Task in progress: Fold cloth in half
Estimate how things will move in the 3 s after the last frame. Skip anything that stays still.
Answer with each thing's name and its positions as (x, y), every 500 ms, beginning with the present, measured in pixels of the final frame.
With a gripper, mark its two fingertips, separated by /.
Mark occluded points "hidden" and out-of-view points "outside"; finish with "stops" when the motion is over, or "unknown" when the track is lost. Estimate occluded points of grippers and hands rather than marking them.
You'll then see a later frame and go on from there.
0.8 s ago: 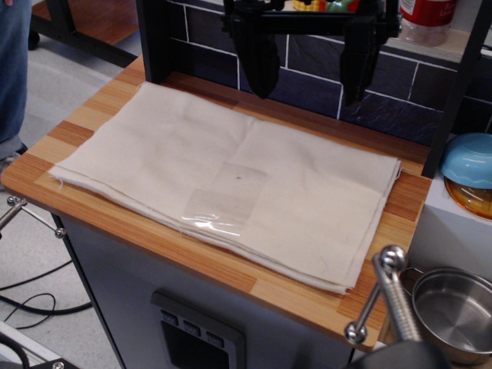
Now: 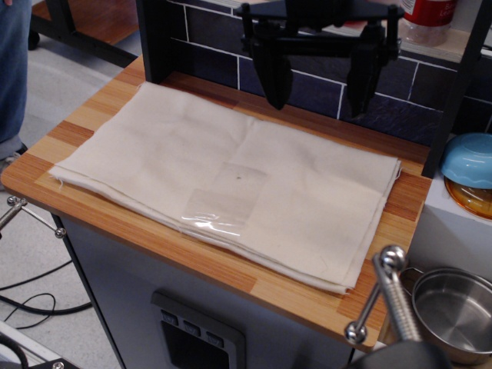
cream cloth: (232, 180) (232, 180) (232, 180) (232, 180) (233, 179) (217, 165) (189, 145)
black robot gripper: (278, 109)/(355, 117) (298, 141)/(367, 152) (315, 178)/(377, 192) (325, 212)/(379, 227) (332, 210)/(364, 214) (308, 153)/(330, 154) (244, 83)/(266, 85)

